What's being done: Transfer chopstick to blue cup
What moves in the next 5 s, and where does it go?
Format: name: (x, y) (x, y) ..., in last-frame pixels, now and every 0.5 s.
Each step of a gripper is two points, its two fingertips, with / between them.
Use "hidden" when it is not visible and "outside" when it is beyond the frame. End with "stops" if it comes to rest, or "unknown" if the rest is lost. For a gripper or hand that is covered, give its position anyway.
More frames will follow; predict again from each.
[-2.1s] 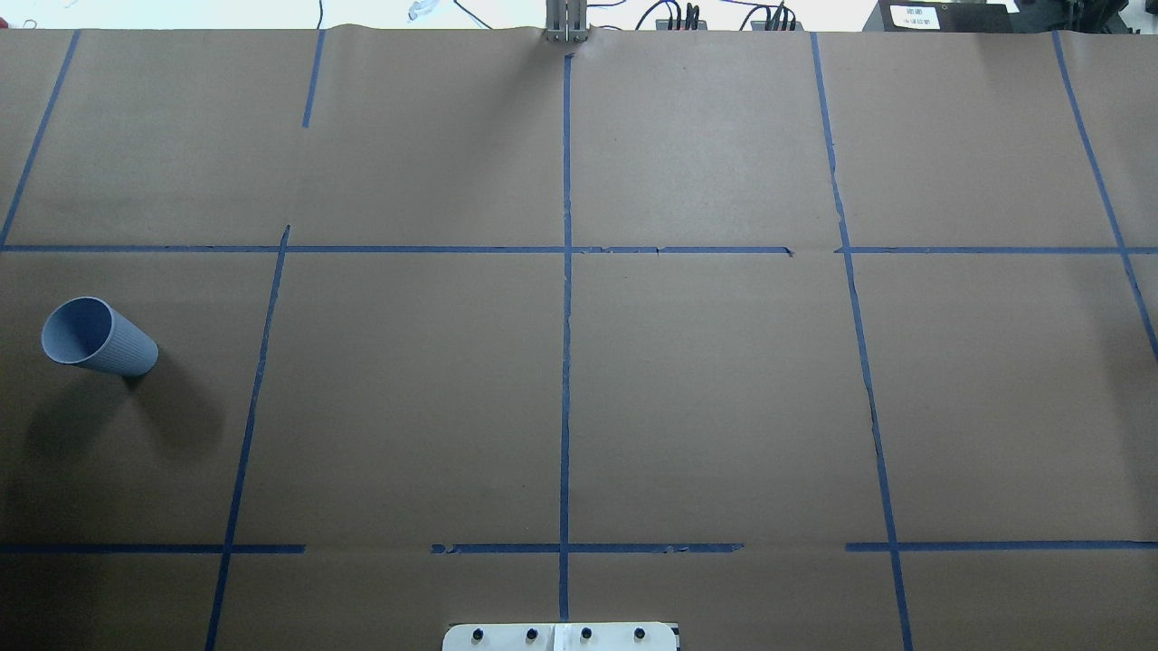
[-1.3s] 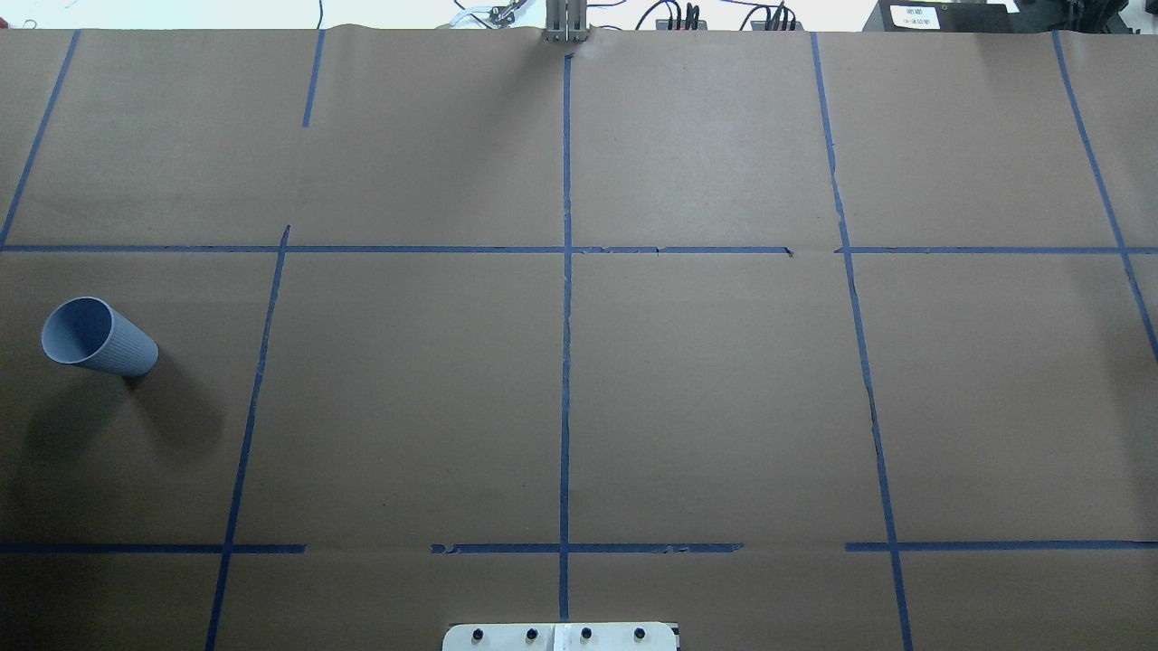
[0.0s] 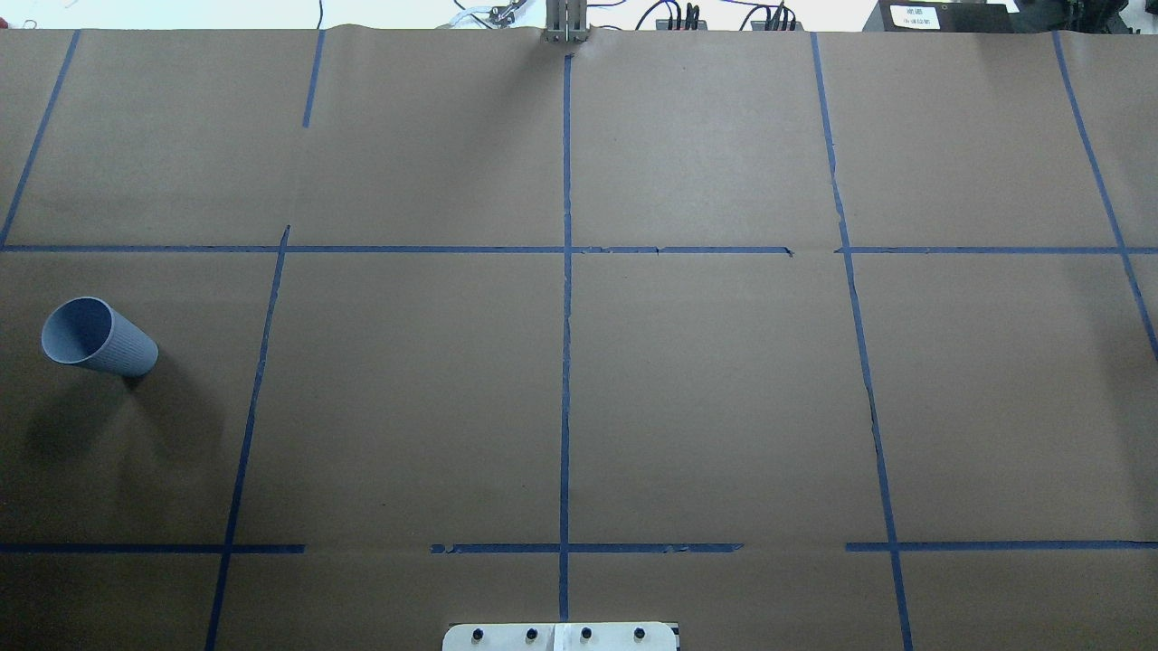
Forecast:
blue cup: (99, 336) (99, 336) (99, 336) (100, 336) (114, 325) (192, 295) (389, 263) (537, 280) (561, 314) (555, 325) (555, 325)
robot's left gripper: outside outside/(66, 295) (14, 329)/(84, 321) (39, 335)/(84, 330) (72, 333)/(76, 333) (128, 281)/(132, 280) (350, 257)/(354, 256) (501, 284)/(504, 283) (531, 318)/(534, 317) (515, 327)/(553, 317) (487, 316)/(559, 297)

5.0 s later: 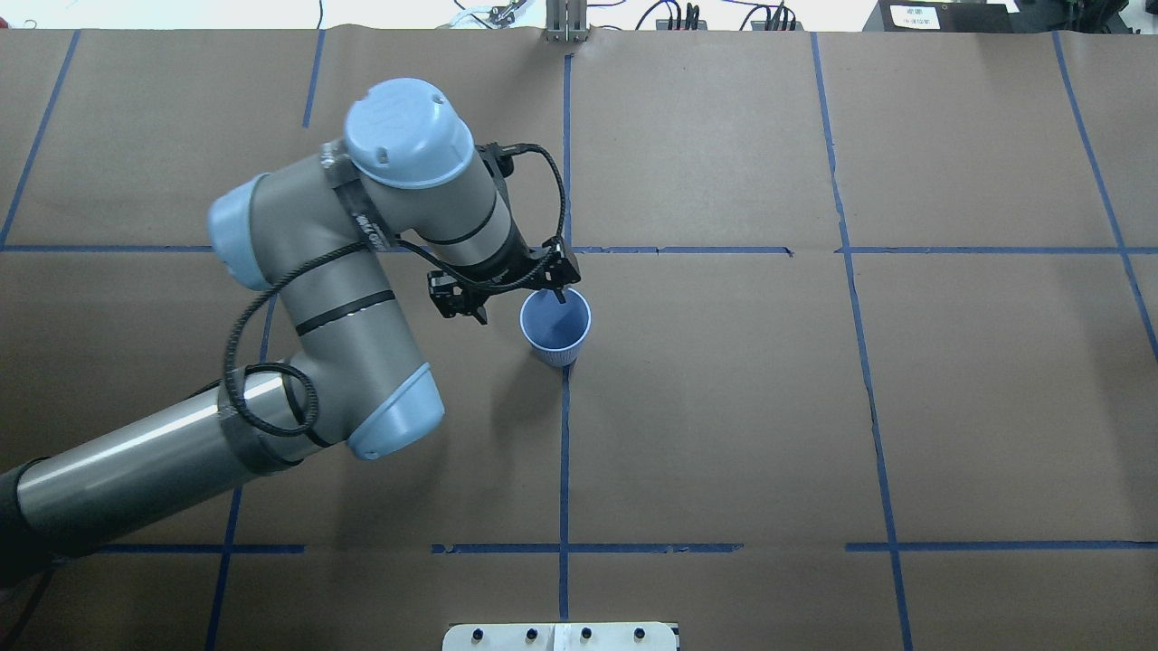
robot's left gripper: (485, 316)/(557, 296) (386, 277)/(464, 257) (334, 264)/(414, 244) (321, 264)/(402, 243) (312, 266)/(393, 245) stops

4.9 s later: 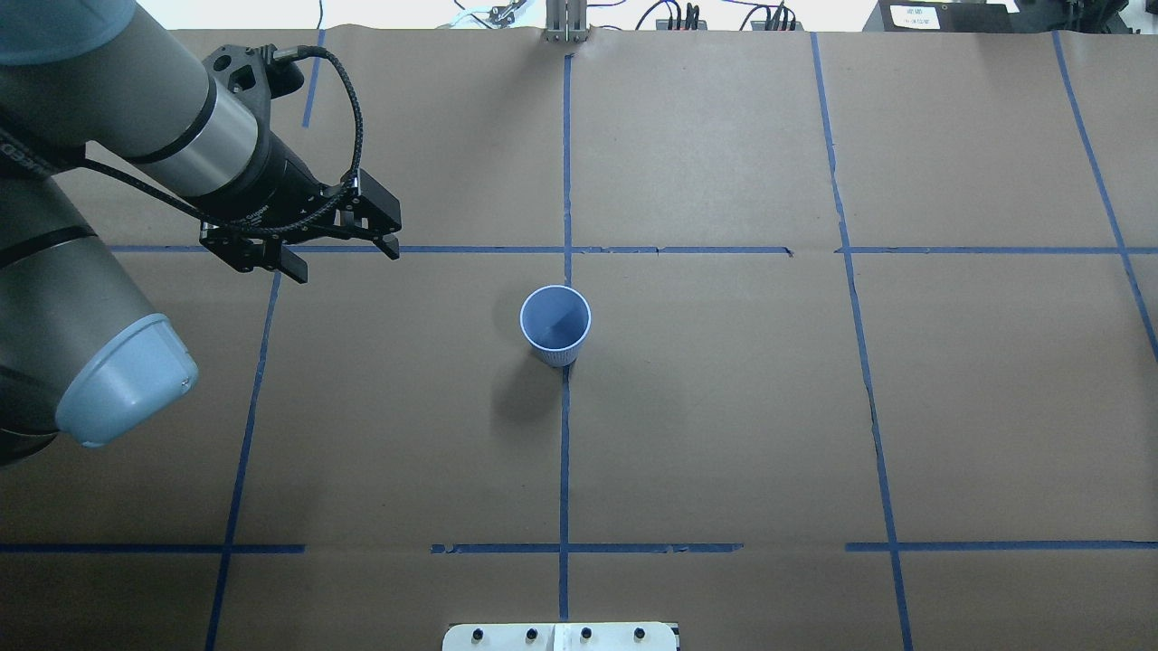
pink chopstick: hidden hidden hidden hidden (1116, 88) (887, 157) (686, 242) (562, 300) (533, 322) (540, 333) (546, 344)
robot's left gripper: (310, 273)/(393, 251) (308, 276)/(391, 253) (302, 274)/(385, 251) (219, 247)/(302, 229) (26, 208)/(110, 206) outside outside stops
robot's right gripper: outside outside outside outside outside (904, 125)/(915, 128) (675, 262)/(685, 265) (539, 306)/(547, 309) (520, 315)/(529, 318) (531, 323)/(541, 326) (517, 312)/(583, 333)

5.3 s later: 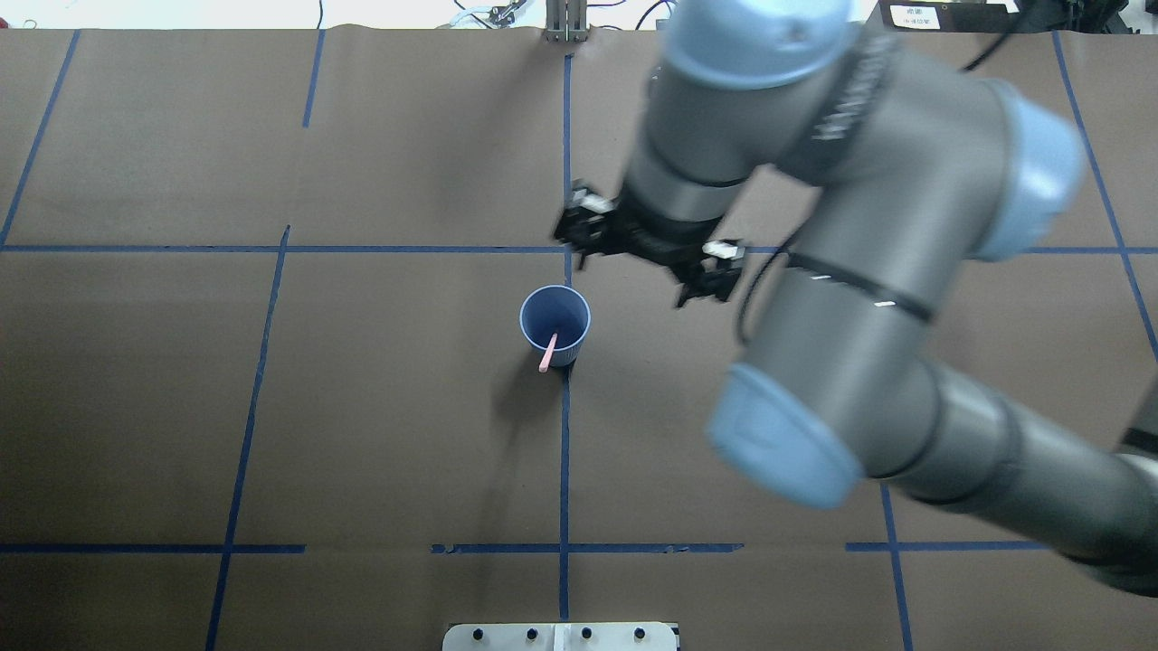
robot's right gripper: (588, 264)/(677, 296) (877, 184)/(971, 200) (1139, 176)/outside outside outside outside outside stops

